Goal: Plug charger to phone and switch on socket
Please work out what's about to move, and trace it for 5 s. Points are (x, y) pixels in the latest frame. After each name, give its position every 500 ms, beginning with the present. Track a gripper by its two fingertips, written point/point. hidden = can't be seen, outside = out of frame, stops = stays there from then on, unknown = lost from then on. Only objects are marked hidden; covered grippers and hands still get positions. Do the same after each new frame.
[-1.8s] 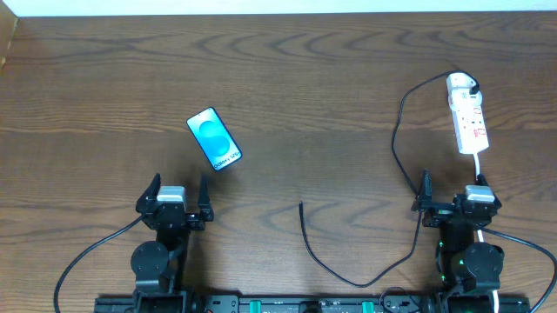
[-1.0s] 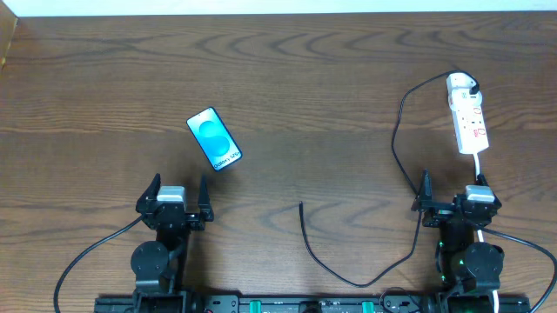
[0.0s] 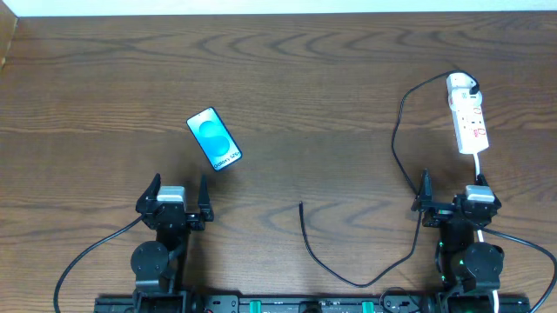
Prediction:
robot's left gripper: (161, 176)/(203, 177) (161, 176)/(203, 177) (161, 176)/(203, 177) (161, 176)/(203, 177) (161, 176)/(203, 177) (161, 176)/(203, 177) (161, 176)/(203, 178) (163, 182)/(204, 184) (157, 167)/(199, 170) (159, 150)/(200, 152) (160, 146)/(201, 147)

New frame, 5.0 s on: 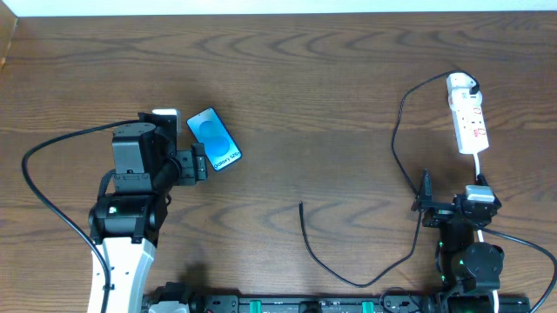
robot's left gripper: (160, 146)/(201, 147) (160, 147)/(201, 148) (161, 146)/(202, 146) (167, 146)/(206, 146) (167, 145)/(205, 144) (166, 142)/(205, 141) (166, 142)/(205, 141) (166, 142)/(205, 141) (166, 139)/(205, 139) (166, 125)/(206, 124) (185, 108)/(221, 105)

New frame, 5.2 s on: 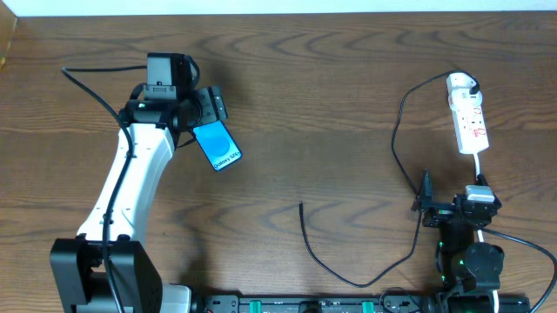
robot's left gripper: (185, 112)/(220, 102) (189, 114)/(206, 107) (179, 129)/(216, 110) (176, 121)/(214, 101) (182, 126)/(218, 107) (184, 125)/(220, 106) (186, 139)/(221, 120) (188, 143)/(222, 125) (195, 143)/(229, 126) stops

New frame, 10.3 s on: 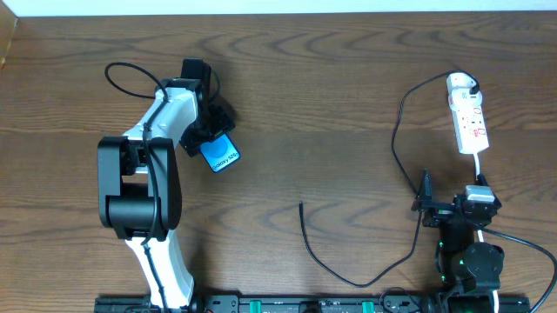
blue-screen smartphone: (211, 141) (211, 141) (211, 141) (211, 141) (212, 141) (212, 137) (222, 127) (252, 107) (264, 96) (268, 93) (269, 92)
robot's left gripper: (200, 149)/(225, 133) (200, 149)/(225, 133) (201, 148)/(224, 133) (201, 148)/(224, 134) (201, 149)/(224, 134) (201, 144)/(224, 128) (209, 134)/(231, 117) (248, 112)/(263, 90) (263, 106)/(267, 76) (268, 107)/(268, 73) (269, 107)/(269, 72)

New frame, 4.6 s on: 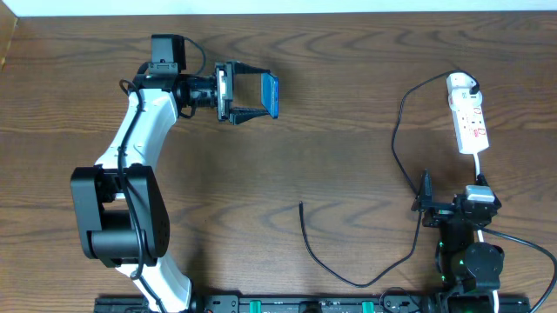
robot's right gripper: (426, 171)/(476, 175) (426, 171)/(476, 175) (426, 171)/(476, 175) (426, 171)/(476, 175) (426, 171)/(476, 175) (426, 171)/(476, 175) (426, 171)/(476, 175) (430, 166)/(481, 170) (420, 163)/(466, 165) (395, 125)/(435, 126) (374, 116)/(400, 122)

